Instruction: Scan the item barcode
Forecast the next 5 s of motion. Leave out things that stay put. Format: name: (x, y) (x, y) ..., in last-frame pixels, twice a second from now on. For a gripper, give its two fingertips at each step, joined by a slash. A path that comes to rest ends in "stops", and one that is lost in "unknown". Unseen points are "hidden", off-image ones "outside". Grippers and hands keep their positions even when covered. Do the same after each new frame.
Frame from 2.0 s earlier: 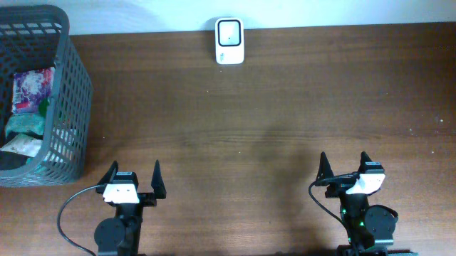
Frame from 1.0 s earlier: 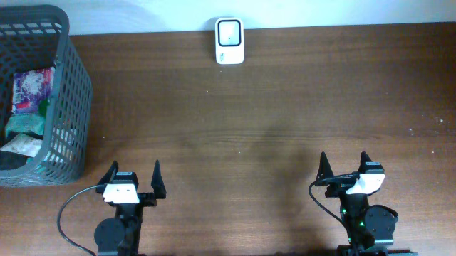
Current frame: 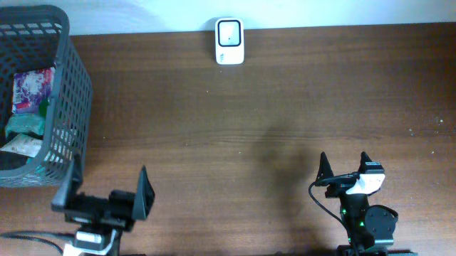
white tube with gold cap: (30, 147) hidden (30, 147) (30, 147) hidden hidden (26, 122) (31, 50) (141, 35) (223, 88) (260, 109)
robot's left gripper: (78, 151)/(139, 162) (64, 4)/(114, 15) outside (11, 134)/(40, 109) (34, 153)/(53, 136) (45, 152)/(47, 150) (32, 132)/(32, 132) outside (185, 36)/(185, 36) (241, 107)/(241, 107) (273, 107)/(284, 107)

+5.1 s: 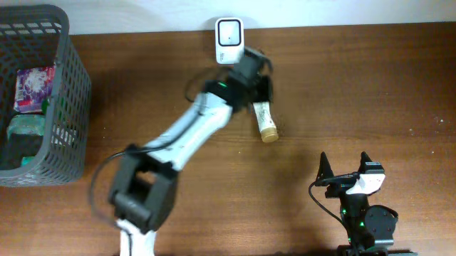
teal wipes pouch: (28, 126) (28, 126) (28, 126) (28, 126) (26, 126) (87, 10) (232, 112) (234, 116) (237, 119) stops
robot's left gripper: (259, 89)/(271, 88) outside (12, 131)/(27, 107) (30, 131)/(35, 121) (14, 124)/(14, 124) (90, 3)/(90, 3) (230, 108)/(231, 109) (182, 40)/(213, 37) outside/(4, 31) outside/(30, 115) (8, 173)/(43, 164)

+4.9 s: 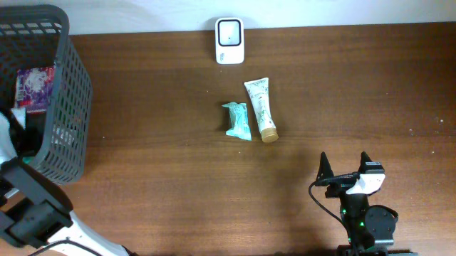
small teal tissue pack: (33, 164) hidden hidden hidden (247, 91) (246, 92) stops
robot's left gripper: (9, 161)/(47, 153) (35, 174)/(56, 169) outside (144, 15)/(147, 14) (245, 87)/(251, 88) (240, 97)/(255, 97) (218, 65)/(238, 62) outside outside (8, 104)/(27, 81) (33, 116)/(45, 95)

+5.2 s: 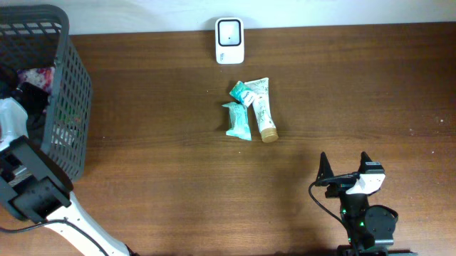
small teal tissue pack: (244, 94) (241, 93) (238, 93) (236, 92) stops
purple printed packet: (37, 90) (96, 75) (155, 60) (191, 98) (194, 114) stops
jar with green lid: (63, 112) hidden hidden (63, 112) (63, 112) (63, 112) (63, 112) (59, 116) (55, 121) (51, 126) (50, 128)
robot's left gripper: (40, 108)/(44, 100) outside (77, 2)/(77, 2) (198, 95)/(198, 95) (148, 63)/(182, 57) (86, 38)/(124, 24) (9, 131)/(21, 96) (25, 102)/(54, 77) (51, 116)/(74, 93) (36, 125)/(56, 110) (38, 128)/(58, 113)

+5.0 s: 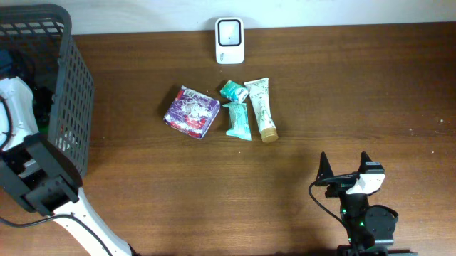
jar with green lid: (50, 128) (41, 119) (85, 66) (128, 13) hidden hidden (287, 115) stops
robot's left gripper: (38, 128)/(58, 113) (26, 113)/(44, 99) outside/(14, 29) (108, 7)/outside (273, 57)/(296, 61) (279, 93)/(299, 99) (273, 100)/(304, 110) (175, 14)/(219, 9) outside (22, 143)/(24, 107) (57, 155)/(57, 124)

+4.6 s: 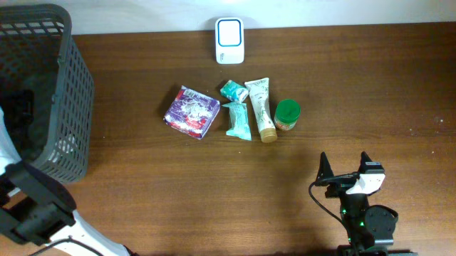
small green and white box: (66, 144) (64, 143) (63, 142) (63, 142) (63, 142) (63, 142) (62, 143) (37, 113) (56, 52) (151, 65) (214, 120)
robot's left gripper: (32, 144)/(33, 109) (60, 156)/(59, 126) (56, 145)/(57, 121) (57, 138)/(67, 108) (60, 144)/(73, 123) (51, 153)/(68, 134) (57, 150)/(67, 138) (38, 122)/(47, 110) (1, 29)/(7, 15) (159, 45)/(173, 38) (216, 129)/(231, 131)

